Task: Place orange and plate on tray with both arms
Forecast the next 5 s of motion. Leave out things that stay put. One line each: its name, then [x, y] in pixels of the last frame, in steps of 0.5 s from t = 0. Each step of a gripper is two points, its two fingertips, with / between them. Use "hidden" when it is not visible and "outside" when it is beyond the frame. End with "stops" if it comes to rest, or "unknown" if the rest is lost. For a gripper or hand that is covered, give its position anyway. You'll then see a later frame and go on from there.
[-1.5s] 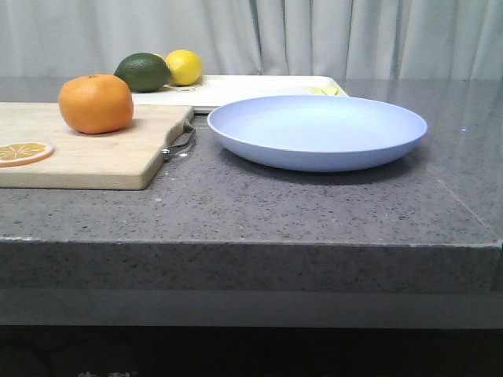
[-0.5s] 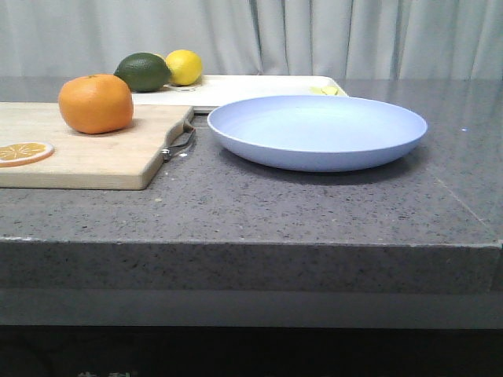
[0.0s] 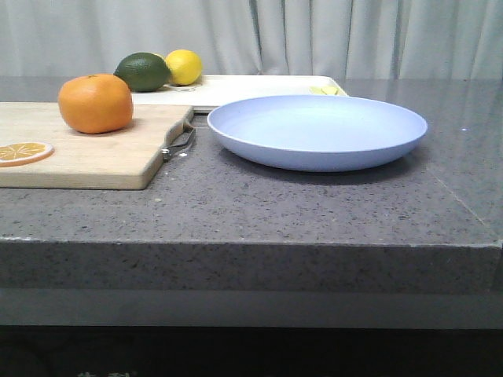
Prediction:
orange: [96, 104] [96, 104] [96, 104] [96, 104] [96, 104] [96, 104] [96, 104] [97, 94] [111, 84] [182, 95] [252, 105]
robot's left gripper: outside outside outside outside outside outside/[67, 69] [127, 114]/[185, 109] [133, 176]/[189, 175] [150, 132]/[193, 129] [304, 111]/[352, 110] [352, 168]/[406, 173]

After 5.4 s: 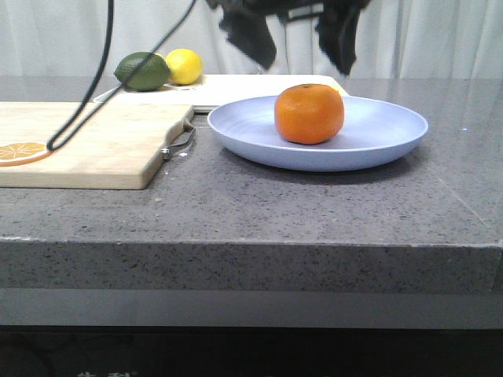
orange: [309, 114] [309, 114] [309, 114] [309, 114] [309, 114] [309, 114] [309, 114] [309, 114] [308, 113] [297, 105] [232, 69]
light blue plate: [317, 132] [317, 132] [317, 132] [317, 132] [317, 132] [317, 132] [317, 132] [317, 132] [317, 132] [307, 123] [269, 77]
robot's left gripper: [344, 120]/[407, 126] [350, 99]/[352, 100] [302, 84]/[302, 84] [5, 77]/[5, 77] outside stops
robot's right gripper: outside outside outside outside outside outside outside [415, 61]/[458, 66] [401, 123]/[422, 125] [396, 113]/[404, 114] [352, 50]/[356, 52]

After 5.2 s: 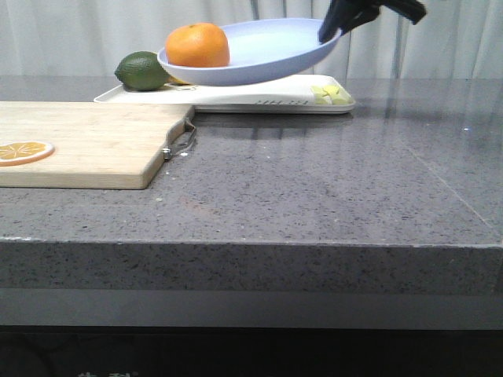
orange: [197, 50] [193, 64] [203, 72] [212, 79] stops
light blue plate: [250, 52] [237, 68] [237, 71] [236, 85] stops
robot's right gripper: [328, 34]/[331, 36] [304, 59]/[307, 60] [303, 68]/[306, 69] [295, 63]/[309, 72] [332, 9]/[333, 10] outside outside outside outside stops

